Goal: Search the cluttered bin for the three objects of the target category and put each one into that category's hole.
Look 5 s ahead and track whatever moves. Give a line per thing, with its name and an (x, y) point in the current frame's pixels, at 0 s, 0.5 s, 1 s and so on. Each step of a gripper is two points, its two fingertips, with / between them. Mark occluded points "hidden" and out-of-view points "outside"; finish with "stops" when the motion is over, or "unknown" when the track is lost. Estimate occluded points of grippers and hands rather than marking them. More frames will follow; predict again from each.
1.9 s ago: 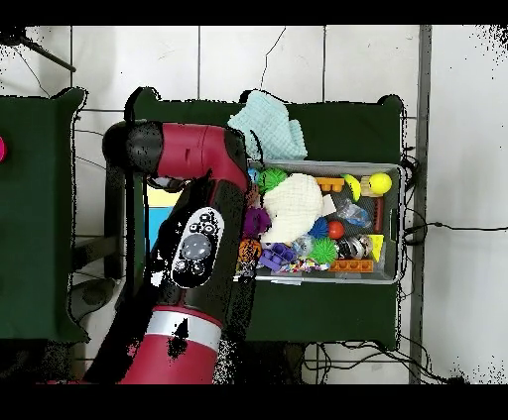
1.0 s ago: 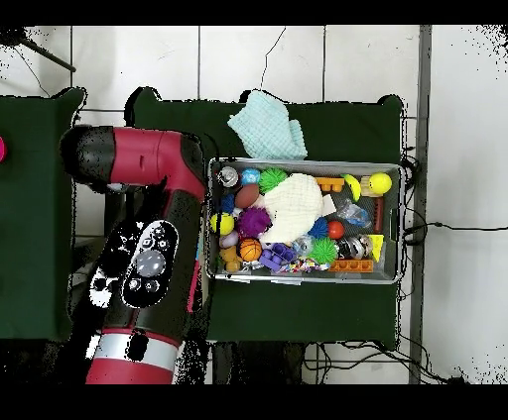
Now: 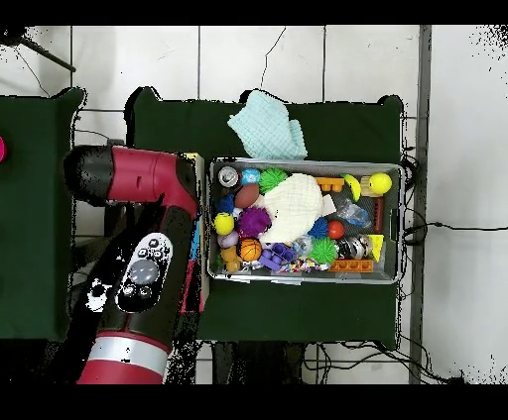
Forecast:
multicolored patterned cloth: hidden (161, 187) (165, 184) (164, 182) (162, 176) stops
gripper: (160, 180)/(160, 180) (169, 174)/(169, 174) (170, 171)/(170, 171) stops

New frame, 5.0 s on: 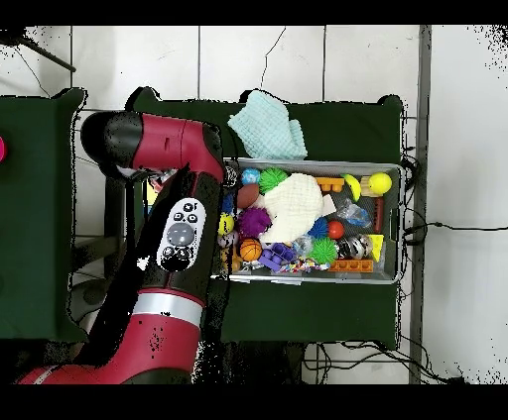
gripper: (170, 168)/(171, 170) (170, 168)/(171, 170) (170, 168)/(171, 170) (170, 169)/(172, 170) (170, 169)/(172, 170) (170, 169)/(172, 170) (170, 169)/(172, 171) (175, 168)/(177, 170) (181, 165)/(185, 169) (197, 152)/(206, 161) (217, 144)/(229, 158)

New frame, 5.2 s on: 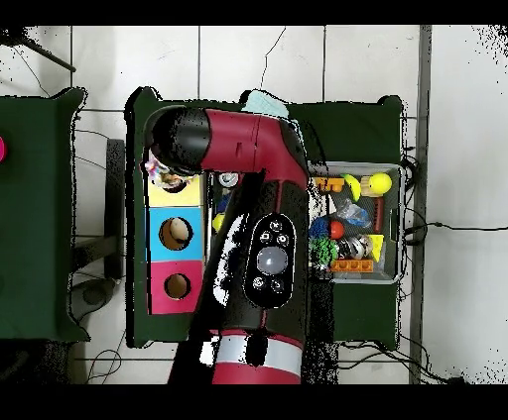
multicolored patterned cloth: (164, 171) (164, 174) (164, 174) (165, 172) (165, 168) hidden hidden (168, 155) (171, 156) (170, 157) (166, 156)
gripper: (215, 142)/(227, 156) (213, 150)/(213, 150) (207, 152)/(207, 152) (196, 160)/(196, 160) (166, 166)/(166, 166) (158, 171)/(158, 171) (162, 169)/(162, 169) (169, 171)/(169, 171) (174, 179)/(174, 179) (176, 184)/(176, 184) (178, 184)/(178, 184)

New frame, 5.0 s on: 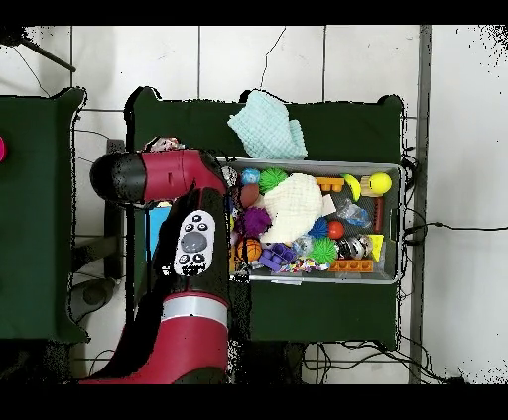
gripper: (178, 184)/(178, 184) (177, 174)/(177, 174) (177, 175)/(177, 175) (180, 179)/(180, 179) (181, 182)/(181, 182) (185, 172)/(185, 172) (182, 175)/(182, 175) (174, 174)/(174, 174) (170, 178)/(170, 178) (161, 180)/(161, 180) (136, 182)/(136, 182)

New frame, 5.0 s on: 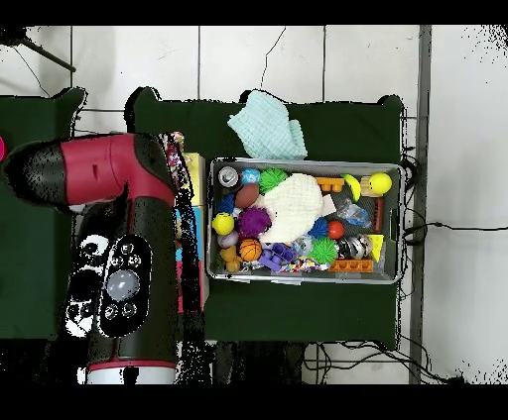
gripper: (136, 182)/(136, 182) (124, 175)/(124, 175) (137, 166)/(137, 166) (145, 164)/(145, 164) (148, 166)/(148, 166) (155, 164)/(155, 164) (161, 160)/(161, 160) (161, 160)/(161, 160) (162, 160)/(162, 160) (164, 160)/(164, 160) (167, 160)/(167, 160)

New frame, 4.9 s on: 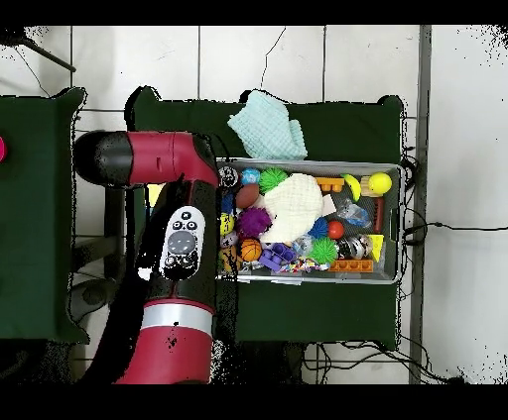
gripper: (166, 160)/(166, 160) (174, 161)/(174, 161) (182, 163)/(182, 163) (186, 168)/(186, 168) (185, 167)/(185, 167) (184, 167)/(184, 167) stops

